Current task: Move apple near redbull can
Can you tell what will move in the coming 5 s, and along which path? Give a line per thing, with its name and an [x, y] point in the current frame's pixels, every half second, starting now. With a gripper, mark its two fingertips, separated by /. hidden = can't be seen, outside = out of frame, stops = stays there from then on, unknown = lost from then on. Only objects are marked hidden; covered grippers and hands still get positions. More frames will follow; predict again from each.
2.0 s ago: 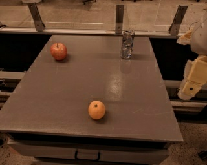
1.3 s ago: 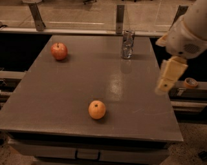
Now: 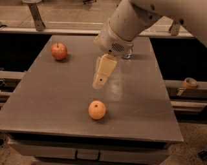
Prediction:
red apple: [59, 52] [59, 52] [59, 52] [59, 52] [59, 52] [57, 51] [60, 49] [71, 46] [75, 46] [90, 38] [102, 32]
cream two-finger robot gripper: [97, 86]/[95, 41] [77, 80]/[78, 41] [62, 69]/[68, 37] [55, 64]/[64, 37] [52, 63]/[62, 41] [52, 60]/[59, 45] [55, 57]/[61, 44] [66, 55]/[71, 41] [70, 55]/[75, 41] [85, 48]/[90, 33] [96, 44]/[102, 27]

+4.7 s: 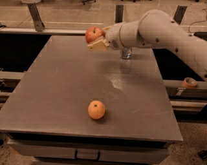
red apple: [95, 36] [105, 30] [120, 28] [137, 27] [154, 26] [152, 37] [148, 48] [142, 53] [141, 53] [140, 54] [138, 55]
cream two-finger robot gripper: [90, 46]/[95, 31] [100, 42]/[105, 25] [113, 40]/[120, 23] [129, 39]/[137, 22] [144, 38]/[154, 21] [144, 46]/[153, 32] [141, 56]/[149, 44] [135, 60]/[143, 48] [134, 61]/[142, 49] [132, 63]/[142, 49] [130, 63]/[149, 41]

